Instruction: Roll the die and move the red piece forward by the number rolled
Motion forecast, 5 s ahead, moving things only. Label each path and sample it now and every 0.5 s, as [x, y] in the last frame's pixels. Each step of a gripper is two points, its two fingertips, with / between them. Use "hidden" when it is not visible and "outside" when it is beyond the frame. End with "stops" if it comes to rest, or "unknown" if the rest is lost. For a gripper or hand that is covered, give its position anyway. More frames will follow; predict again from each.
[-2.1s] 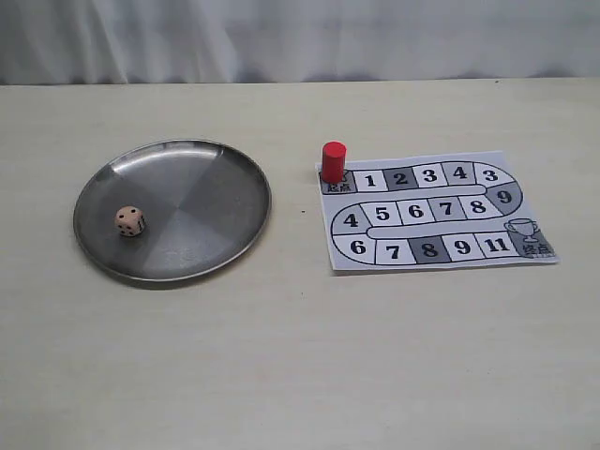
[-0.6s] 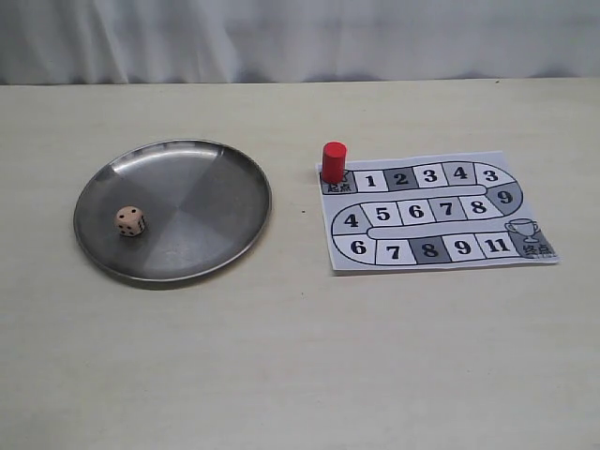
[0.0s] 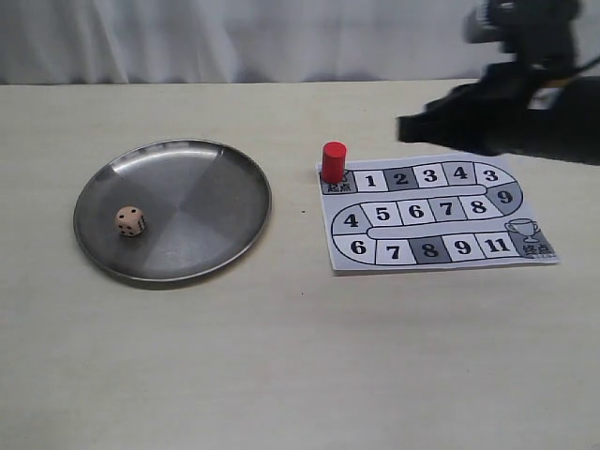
wooden die: [130, 221] [130, 221] hidden hidden hidden hidden [434, 224] [470, 257] stops
robot's right gripper: [421, 113]/[424, 112] [178, 187]/[211, 168] [101, 228]/[153, 194] [126, 222]/[151, 203] [306, 92]/[334, 78] [411, 179]/[437, 172] [389, 176]/[445, 163] [436, 169]/[499, 153] [471, 258]/[501, 252] [484, 300]/[488, 299] [483, 299]/[487, 299]

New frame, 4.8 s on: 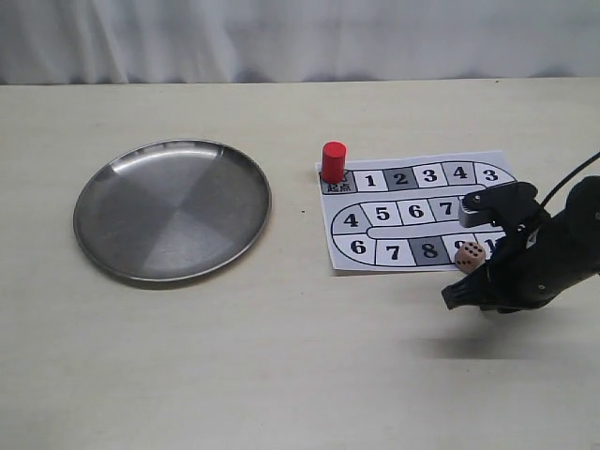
red cylinder piece: [333, 162] [333, 162] [333, 162] [333, 162] [333, 162] [366, 119] [371, 155] [400, 116] [402, 154] [433, 116] [437, 137]
robot's right gripper: [484, 300]/[487, 300] [445, 200]/[449, 200] [325, 131]/[368, 122] [309, 153]/[350, 141] [319, 171]/[343, 163] [346, 109]/[372, 102] [356, 176]/[380, 169] [388, 101]/[415, 94] [385, 175]/[409, 169] [418, 113]/[445, 106] [413, 172]/[438, 166]

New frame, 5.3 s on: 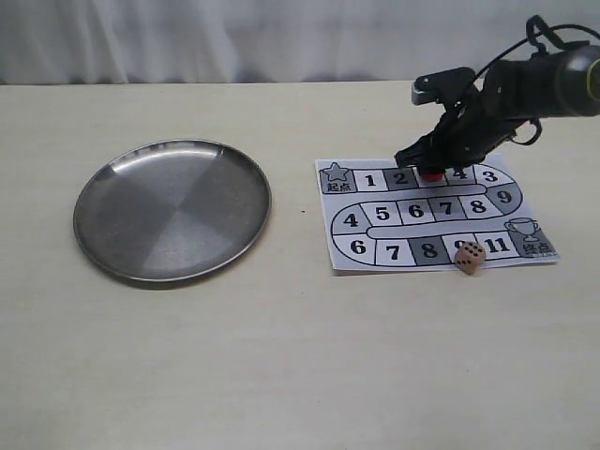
wooden die: [470, 257] [470, 257] [470, 257] [470, 257] [470, 257] [470, 257] [470, 257] [470, 257] [470, 257] [469, 258] [464, 268]
red cylinder piece: [433, 163] [449, 164] [466, 161] [486, 169] [508, 147] [511, 166] [504, 182] [508, 185] [513, 186] [510, 188] [501, 193]
numbered paper game board: [430, 214] [430, 214] [430, 214] [430, 214] [430, 214] [430, 214] [430, 214] [430, 214] [430, 214] [428, 216] [418, 226]
robot's right gripper: [420, 167]/[445, 161] [452, 135]/[479, 130] [460, 150]/[487, 145] [485, 166]/[513, 164] [489, 164]/[517, 162] [499, 157]/[529, 154] [484, 190]/[512, 187] [501, 193]/[529, 192] [497, 194]/[525, 193] [494, 196]/[523, 196] [483, 204]/[540, 204]

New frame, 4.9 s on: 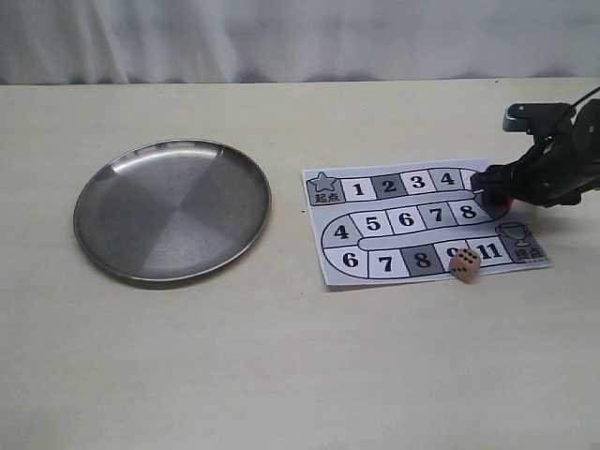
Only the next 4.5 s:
robot's right gripper: [485, 202]/[534, 202] [510, 115]/[582, 118] outside [534, 140]/[539, 140] [530, 271]/[534, 269] outside outside stops

